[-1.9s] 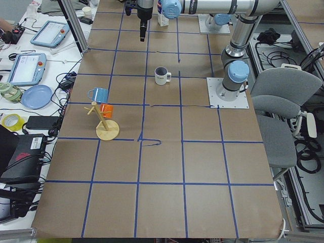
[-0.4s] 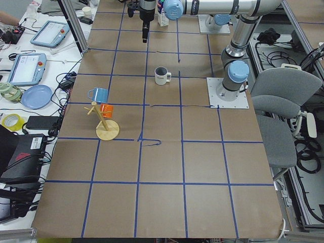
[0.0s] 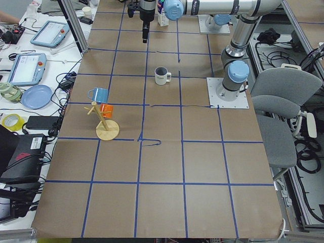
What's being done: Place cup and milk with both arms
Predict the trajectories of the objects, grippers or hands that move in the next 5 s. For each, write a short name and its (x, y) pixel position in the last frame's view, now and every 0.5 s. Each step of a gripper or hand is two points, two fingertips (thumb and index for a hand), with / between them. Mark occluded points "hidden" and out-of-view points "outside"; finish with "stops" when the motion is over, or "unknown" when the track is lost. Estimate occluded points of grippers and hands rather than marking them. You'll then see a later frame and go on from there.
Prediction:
human hand: (16, 25)/(19, 24) (15, 25)/(19, 24) outside outside outside outside outside outside outside outside (12, 19)/(18, 18)
robot's left gripper: (145, 43)/(146, 33) (147, 46)/(148, 36) (148, 47)/(149, 37) (148, 48)/(149, 37) (152, 53)/(154, 43) (158, 67)/(161, 56) (162, 76)/(165, 66) (161, 79)/(163, 69) (160, 80)/(162, 70) (161, 81)/(162, 73) (161, 77)/(161, 76)

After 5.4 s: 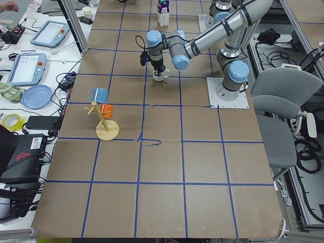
white mug: (160, 72) (148, 62) (136, 52) (128, 46) (127, 46) stops
blue and white milk carton: (163, 13) (163, 13) (163, 13) (163, 13) (163, 13) (163, 13) (163, 13) (163, 13) (162, 12) (160, 10) (144, 9)
human hand: (13, 10)/(18, 10) (10, 8)/(15, 7) (7, 6)/(12, 5) (10, 13)/(14, 12) (15, 22)/(19, 23) stops
robot's left gripper: (153, 71)/(153, 70) (139, 55)/(139, 55) (131, 47)/(131, 47) (128, 48)/(128, 48) (126, 46)/(127, 44) (120, 44)/(122, 34) (131, 41)/(133, 31) (144, 44)/(146, 35) (140, 44)/(144, 34) stops
robot's right gripper: outside outside outside outside outside outside (163, 3)/outside (167, 5)/outside (166, 4)/(164, 2) outside outside

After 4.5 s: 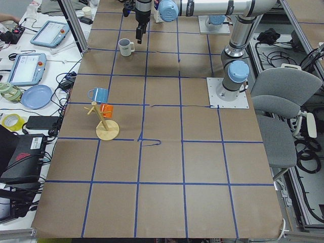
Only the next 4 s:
blue and white milk carton: (159, 10) (144, 9) (134, 15) (129, 27) (128, 28) (128, 30) stops
robot's right gripper: outside (147, 0)/outside (135, 8)/(136, 5) (131, 21)/(132, 19) (130, 25)/(132, 23) (130, 27)/(131, 24) (130, 10)/(132, 4) outside outside

